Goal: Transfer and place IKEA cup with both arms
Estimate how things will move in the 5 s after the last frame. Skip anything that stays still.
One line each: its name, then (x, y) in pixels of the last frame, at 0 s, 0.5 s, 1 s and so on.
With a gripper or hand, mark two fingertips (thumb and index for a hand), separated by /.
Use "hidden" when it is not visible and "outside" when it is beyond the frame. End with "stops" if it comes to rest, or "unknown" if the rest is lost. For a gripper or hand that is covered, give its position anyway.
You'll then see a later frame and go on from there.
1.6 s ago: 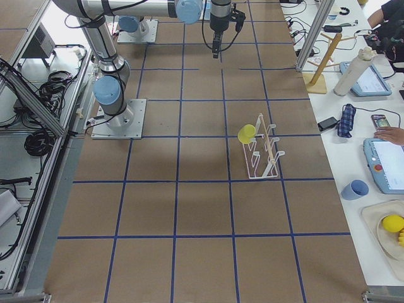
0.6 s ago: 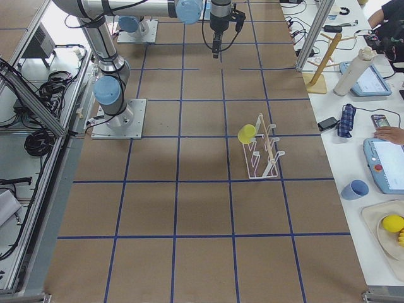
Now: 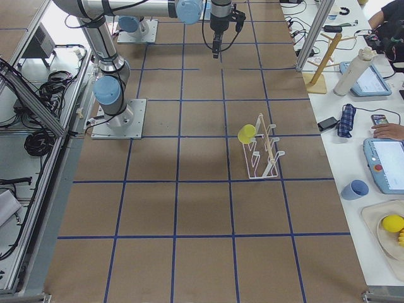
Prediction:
human hand: (381, 124)/(371, 128) (380, 126)/(372, 130) (379, 127)/(373, 132) (380, 126)/(373, 129) (381, 124)/(372, 127) (380, 125)/(372, 129) (379, 126)/(373, 131) (380, 125)/(372, 128) (381, 125)/(373, 128) (381, 126)/(376, 131) (383, 128)/(378, 132)

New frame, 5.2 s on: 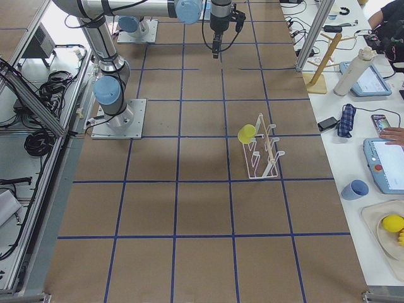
yellow cup: (247, 134) (247, 134) (247, 134) (247, 134) (247, 134) (247, 134) (246, 132) (245, 125) (243, 117) (241, 101) (237, 67)
robot's right gripper: (219, 45)/(216, 58) (221, 51)/(220, 64) (229, 78)/(234, 93) (235, 102)/(248, 115) (240, 117)/(256, 129) (243, 123)/(258, 134) (243, 125)/(258, 136) (246, 127)/(256, 135) (244, 119)/(254, 127) (239, 94)/(249, 103) (238, 59)/(243, 70)

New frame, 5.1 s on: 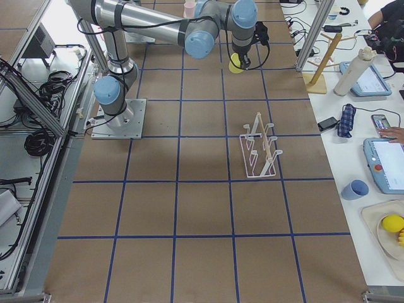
yellow cup: (237, 63) (234, 47) hidden hidden hidden hidden hidden hidden hidden hidden hidden
human hand: (388, 128)/(378, 130) (385, 126)/(376, 130) (385, 125)/(376, 130) (387, 125)/(378, 129) (389, 126)/(379, 128) (389, 126)/(379, 129) (388, 126)/(379, 129) (388, 126)/(378, 130) (383, 121)/(375, 125) stops
robot's left gripper: outside outside (214, 9)/(218, 1) (220, 12)/outside (223, 14)/outside (227, 19)/(232, 4) (226, 25)/(231, 9) (226, 27)/(231, 11) (228, 26)/(233, 10) (229, 28)/(233, 12) (228, 29)/(232, 14)
robot's right gripper: (238, 55)/(243, 67) (237, 32)/(238, 45) (236, 30)/(237, 42) (235, 21)/(236, 34) (233, 11)/(234, 25) stops

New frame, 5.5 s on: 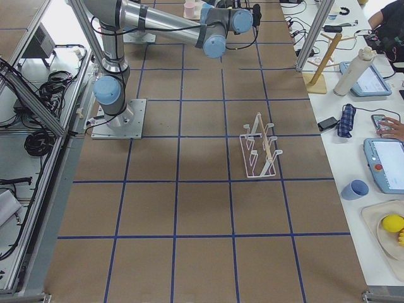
yellow cup: hidden hidden (229, 7) (230, 19) (231, 36) hidden hidden hidden hidden hidden hidden
folded blue plaid umbrella: (346, 121) (346, 121) (346, 121) (346, 121) (346, 121) (346, 121) (346, 121) (346, 121) (348, 121) (357, 122) (359, 123)
smartphone: (381, 124) (381, 124) (381, 124) (381, 124) (381, 124) (381, 124) (377, 125) (369, 125) (362, 126) hidden hidden
human hand: (386, 117)/(378, 122) (386, 117)/(378, 122) (386, 117)/(378, 122) (386, 117)/(378, 122) (386, 117)/(378, 122) (383, 120)/(376, 126) (378, 121)/(368, 128) (369, 122)/(356, 128) (364, 122)/(349, 128) (371, 123)/(364, 125) (373, 125)/(365, 128)
robot's left gripper: (229, 27)/(232, 14) (230, 23)/(231, 18) (230, 19)/(230, 19) (229, 22)/(229, 22) (230, 33)/(230, 33) (229, 29)/(229, 29) (226, 5)/(226, 5) outside outside outside outside
robot's right gripper: (234, 10)/(234, 24) (234, 10)/(235, 24) (235, 7)/(235, 26) (236, 6)/(236, 26) (237, 6)/(236, 25) (237, 25)/(237, 43) (237, 52)/(238, 68) (238, 59)/(239, 73) (239, 56)/(241, 70) stops

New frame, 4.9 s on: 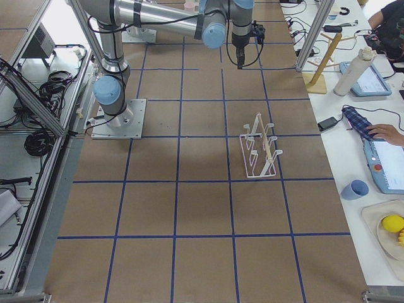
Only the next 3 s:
robot's right gripper: (238, 55)/(240, 69) (238, 55)/(239, 69) (238, 55)/(239, 69) (238, 54)/(239, 68) (236, 58)/(237, 72) (232, 53)/(233, 65) (223, 39)/(224, 52)

